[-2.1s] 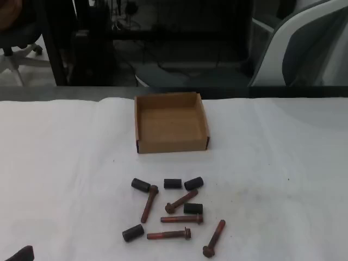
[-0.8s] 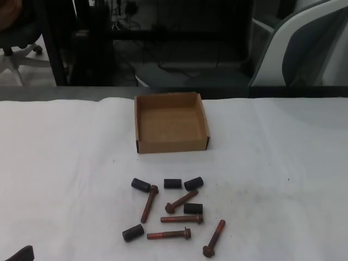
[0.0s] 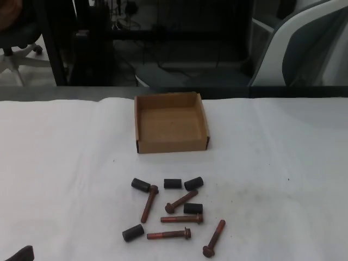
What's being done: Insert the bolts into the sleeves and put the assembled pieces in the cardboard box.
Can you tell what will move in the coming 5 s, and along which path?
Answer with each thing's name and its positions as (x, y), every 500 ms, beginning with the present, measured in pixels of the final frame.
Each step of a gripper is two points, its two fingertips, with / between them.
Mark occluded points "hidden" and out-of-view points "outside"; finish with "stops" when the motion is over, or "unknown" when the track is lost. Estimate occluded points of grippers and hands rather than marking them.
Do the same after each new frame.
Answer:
robot's left gripper: outside/(25, 257) outside/(25, 257) outside/(25, 257) outside/(23, 250) outside/(20, 247) outside/(25, 241) outside/(29, 209) (4, 160)/(35, 157) (8, 157)/(39, 156) (8, 142)/(38, 142) (7, 137)/(38, 137)
robot's right gripper: outside outside outside outside outside outside (319, 241)/outside (243, 213)/(256, 175) (243, 230)/(227, 186) (243, 249)/(222, 218) outside/(205, 240)

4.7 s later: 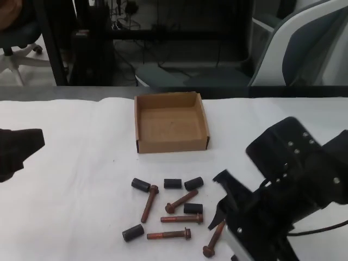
rusty bolt: (214, 239) (214, 239) (214, 239) (214, 240) (215, 241) hidden (207, 147) (228, 172) (259, 196) (287, 209) (293, 212)
robot's left gripper: (7, 137)/(38, 138) (7, 137)/(38, 137) (7, 133)/(37, 134) (7, 133)/(37, 134) (7, 133)/(37, 134) (7, 133)/(37, 134) (1, 130)/(32, 127) (9, 159)/(40, 167) (99, 212)/(118, 234) (121, 202)/(133, 229) (128, 216)/(137, 242)
robot's right gripper: (238, 259)/(215, 229) outside/(205, 241) (224, 260)/(204, 240) (227, 260)/(212, 245) (230, 259)/(218, 248) (236, 249)/(225, 237) (198, 167)/(197, 151) (208, 161)/(217, 150) (264, 212)/(274, 201) (284, 206)/(293, 195) (283, 208)/(292, 196)

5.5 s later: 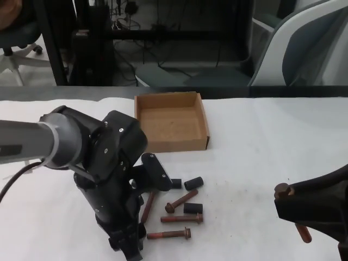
rusty bolt: (293, 213) (290, 205) (288, 198) (260, 168) (222, 134) (196, 119) (184, 114) (187, 108) (188, 106) (188, 104) (185, 112)
black sleeve: (135, 232) (136, 231) (137, 229) (151, 204) (168, 173) (173, 158) (177, 157) (177, 156) (176, 153) (177, 144) (178, 137)
robot's left gripper: (129, 224)/(138, 250) (133, 228)/(137, 239) (130, 236)/(136, 246) (146, 212)/(154, 221) (166, 168)/(176, 175) (170, 158)/(180, 165) (173, 156)/(183, 162) (174, 156)/(183, 162) (173, 152)/(182, 158) (174, 146)/(184, 151) (176, 136)/(186, 141)
robot's right gripper: (283, 208)/(292, 197) (283, 208)/(292, 196) (279, 195)/(289, 185) (270, 161)/(280, 155) (212, 103)/(223, 106) (186, 101)/(196, 104) (181, 98)/(191, 100) (184, 92)/(195, 95) (187, 89)/(197, 95) (190, 88)/(199, 95) (186, 90)/(196, 97)

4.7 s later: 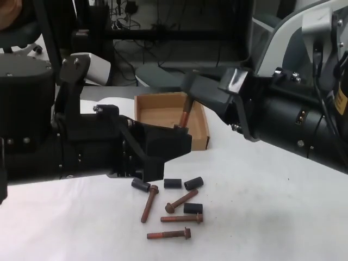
rusty bolt: (188, 102) (183, 119) (179, 131) (175, 135) (172, 129) (171, 122) (163, 120) (158, 128) stops
black sleeve: (178, 138) (178, 136) hidden (175, 124) (174, 121) (174, 115) hidden (159, 127) stops
robot's left gripper: (176, 138)/(185, 142) (176, 136)/(186, 141) (176, 132)/(186, 137) (176, 128)/(186, 133) (166, 128)/(176, 132) (172, 119)/(180, 123) (164, 109)/(172, 112) (159, 126)/(167, 129) (151, 117)/(175, 124) (160, 84)/(183, 88) (142, 93)/(163, 98)
robot's right gripper: (190, 85)/(199, 93) (181, 105)/(192, 112) (177, 111)/(188, 117) (162, 112)/(193, 126) (204, 84)/(229, 103) (274, 163)/(291, 157) (317, 213)/(336, 201) (318, 214)/(337, 202) (318, 214)/(337, 202) (320, 210)/(340, 198) (340, 190)/outside

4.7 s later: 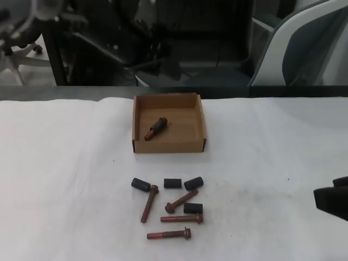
robot's left gripper: (161, 71)/(181, 74) (122, 136)/(145, 142) (103, 236)/(125, 244) (109, 208)/(130, 215) (86, 179)/(109, 188) (28, 127)/(55, 136) (24, 101)/(53, 111) (22, 97)/(51, 108) (21, 97)/(50, 107) (20, 97)/(50, 107) (19, 87)/(49, 98)
robot's right gripper: (322, 203)/(343, 192) outside outside outside (311, 224)/(326, 233) (182, 248)/outside outside (156, 240)/outside (170, 227)/(174, 233) (171, 220)/(184, 242) (172, 223)/(185, 247)

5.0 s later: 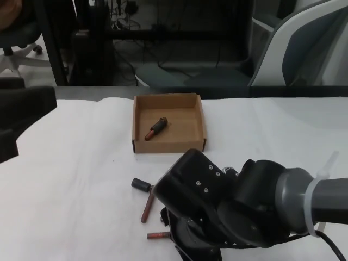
rusty bolt: (169, 234) (169, 234) (169, 234) (169, 234) (169, 234) (169, 234) (169, 234) (171, 239) (177, 222) (190, 188) (224, 158)
robot's left gripper: (19, 87)/(49, 98) (17, 86)/(47, 96) (16, 86)/(47, 96) (16, 86)/(47, 96) (16, 86)/(47, 96) (16, 85)/(47, 96) (16, 85)/(47, 96) (14, 85)/(46, 95) (14, 85)/(46, 95) (26, 106)/(55, 117) (70, 155)/(92, 166)
robot's right gripper: (172, 223)/(185, 247) (173, 226)/(185, 250) (171, 227)/(181, 251) (176, 221)/(184, 245) (176, 223)/(183, 247) (177, 224)/(183, 249) (177, 226)/(183, 250) (179, 239)/(180, 246) (184, 235)/(186, 242) (194, 182)/(198, 188) (226, 152)/(234, 154)

